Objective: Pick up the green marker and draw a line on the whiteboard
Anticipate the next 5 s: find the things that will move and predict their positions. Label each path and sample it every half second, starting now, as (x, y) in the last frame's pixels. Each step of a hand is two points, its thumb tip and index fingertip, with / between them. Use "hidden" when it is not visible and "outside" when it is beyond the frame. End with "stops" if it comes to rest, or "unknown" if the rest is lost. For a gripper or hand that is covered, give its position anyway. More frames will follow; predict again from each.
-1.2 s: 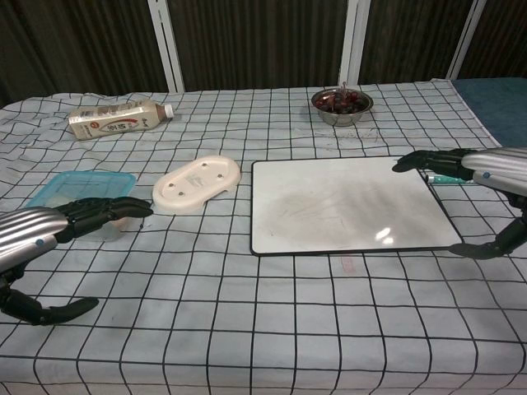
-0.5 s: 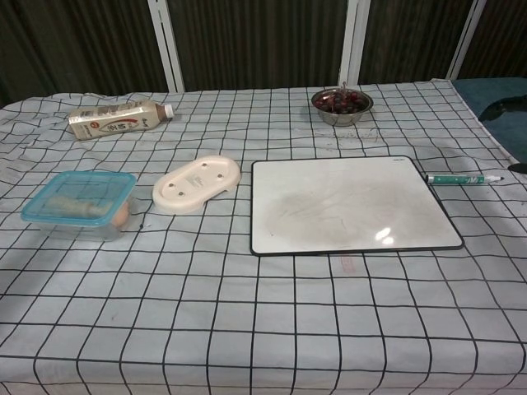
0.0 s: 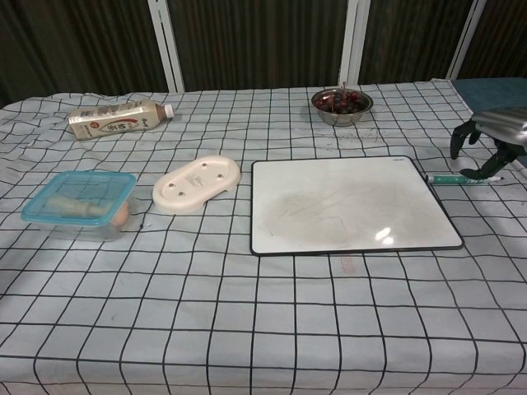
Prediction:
green marker: (463, 179) (463, 179) (463, 180) (462, 180) (461, 182) (459, 176) (427, 159) (368, 156) (342, 172) (346, 177) (358, 179)
right robot hand: (461, 172)/(454, 157) (455, 182)/(449, 169) (454, 182)/(452, 172) (452, 185)/(449, 175) (451, 187)/(449, 176) (449, 182)/(448, 169) (420, 162)/(422, 152) (363, 157)/(369, 150) (337, 172)/(343, 167) (341, 178)/(346, 172) (352, 179)/(357, 174)

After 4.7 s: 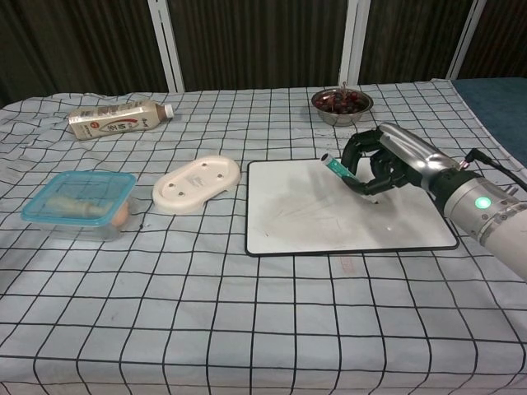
green marker: (348, 178) (364, 179) (380, 177) (354, 180) (349, 187) (351, 190) (373, 194) (397, 186) (448, 169) (520, 201) (517, 196)
right robot hand: (343, 179)/(348, 173) (358, 180)/(363, 174) (375, 178)/(380, 172) (348, 182)/(353, 175) (343, 189)/(347, 182) (345, 193)/(349, 185) (368, 196)/(371, 188) (391, 187)/(394, 179) (439, 172)/(441, 162) (512, 207)/(508, 197) outside

